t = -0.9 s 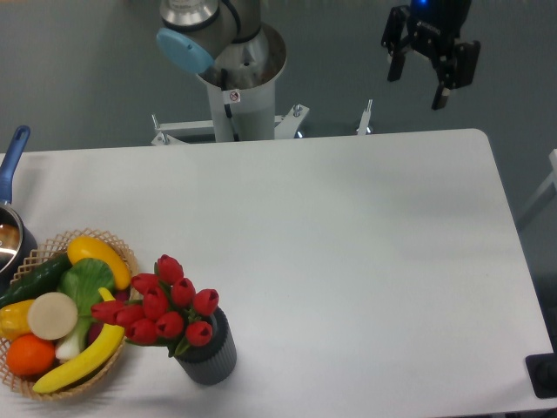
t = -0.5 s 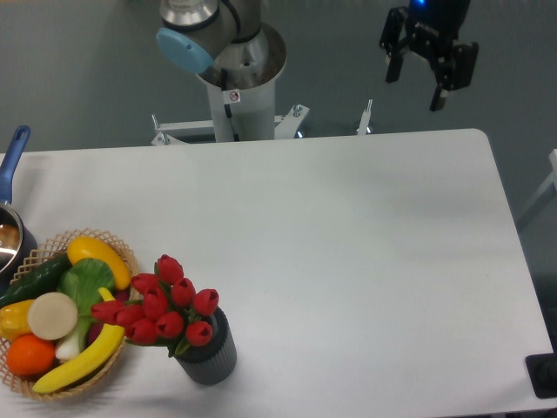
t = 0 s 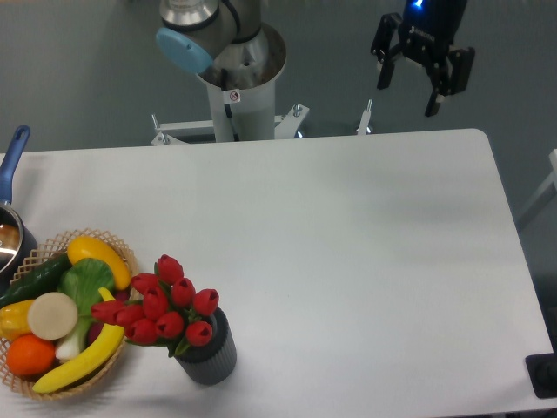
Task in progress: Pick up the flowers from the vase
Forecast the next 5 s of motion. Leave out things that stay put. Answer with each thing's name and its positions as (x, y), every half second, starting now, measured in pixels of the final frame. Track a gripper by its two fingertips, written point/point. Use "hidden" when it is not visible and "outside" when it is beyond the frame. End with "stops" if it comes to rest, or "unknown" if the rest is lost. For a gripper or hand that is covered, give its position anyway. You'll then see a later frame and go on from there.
gripper: (428, 114)/(383, 89) (421, 115)/(374, 91) (401, 131)/(348, 108) (395, 141)/(339, 118) (397, 160)/(339, 140) (371, 206)/(316, 182) (324, 263)/(277, 232) (271, 289)/(233, 250) (246, 307)/(212, 264) (231, 323)/(199, 278) (217, 335)/(185, 288)

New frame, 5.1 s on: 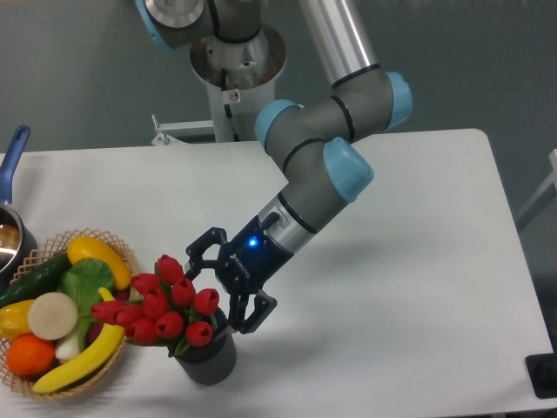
red tulip bouquet: (163, 310) (163, 310) (160, 310) (151, 304) (156, 302) (158, 300) (156, 297) (147, 294) (134, 284) (116, 265) (144, 248)
gripper: (215, 335)/(183, 288) (204, 339)/(174, 291) (186, 341)/(158, 292) (177, 337)/(158, 301) (179, 335)/(163, 306) (183, 333)/(167, 306) (179, 331)/(159, 303) (176, 331)/(153, 303) (166, 321)/(143, 292) (150, 304)/(125, 274) (128, 282)/(100, 250)

